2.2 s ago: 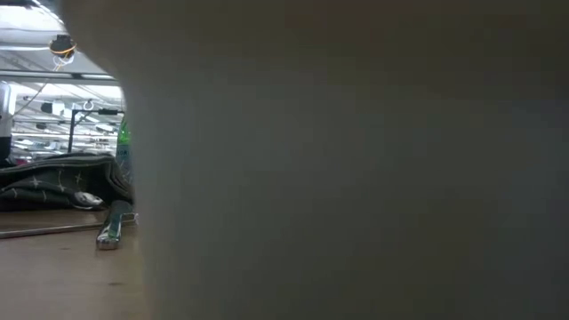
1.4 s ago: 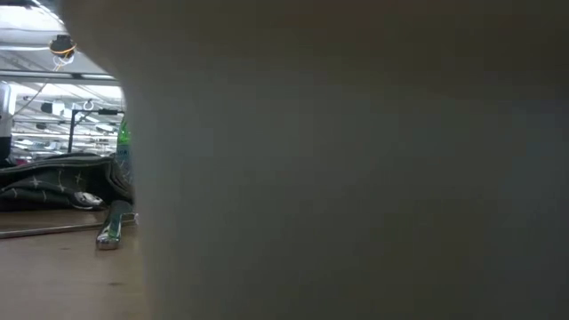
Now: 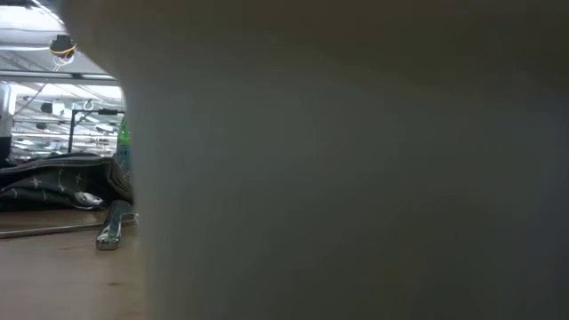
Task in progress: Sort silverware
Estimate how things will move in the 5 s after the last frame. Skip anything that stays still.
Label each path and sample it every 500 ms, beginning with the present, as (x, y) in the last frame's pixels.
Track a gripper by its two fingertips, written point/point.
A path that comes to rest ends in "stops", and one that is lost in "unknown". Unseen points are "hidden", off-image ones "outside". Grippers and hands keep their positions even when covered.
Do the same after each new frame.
silver table knife: (114, 224) (114, 224) (114, 224) (114, 224) (110, 225) (102, 232) (81, 228) (72, 226) stops
black gripper: outside outside outside (107, 166)/(131, 158) (99, 210)/(130, 202) (93, 224)/(126, 217) (100, 220)/(118, 216) (95, 204)/(110, 203) (63, 200)/(85, 197) (62, 212)/(87, 204) (69, 218)/(94, 209)

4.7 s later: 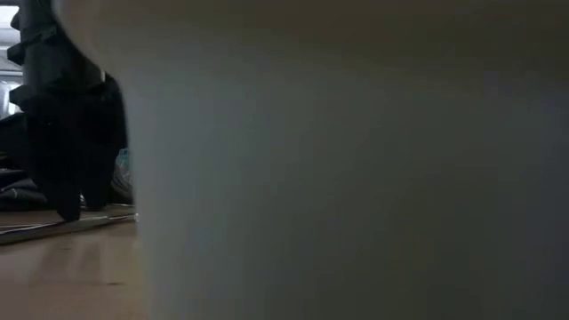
black gripper: (71, 220)/(96, 210) (68, 218)/(92, 209) (61, 216)/(86, 209) (87, 217)/(109, 210) (97, 214)/(118, 212) (104, 208)/(123, 205) (90, 215)/(111, 210) (80, 215)/(100, 211) (71, 204)/(91, 203) (65, 213)/(85, 217) (67, 216)/(81, 222)

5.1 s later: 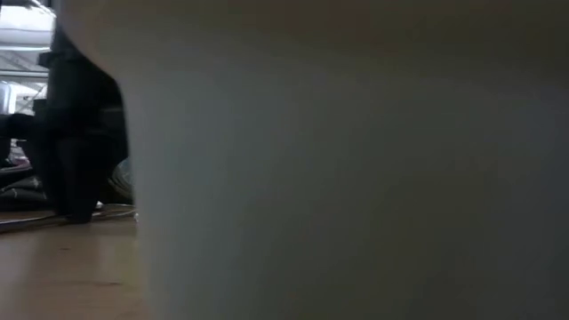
silver table knife: (66, 219) (66, 213) (66, 207) (68, 167) (75, 106) (92, 77) hidden hidden hidden hidden hidden
black gripper: (68, 216)/(80, 222) (73, 210)/(85, 216) (78, 204)/(91, 209) (104, 167)/(115, 172) (126, 116)/(136, 124) (147, 102)/(157, 109) (58, 173)/(93, 175) (62, 187)/(98, 187) (67, 187)/(102, 187) (70, 185)/(106, 186) (81, 163)/(115, 166)

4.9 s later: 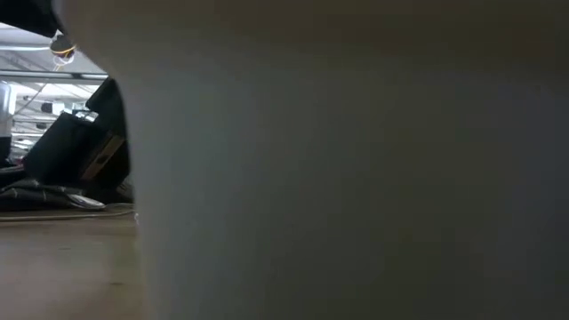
black gripper: (73, 180)/(108, 181) (114, 99)/(142, 102) outside outside outside outside outside outside outside outside outside

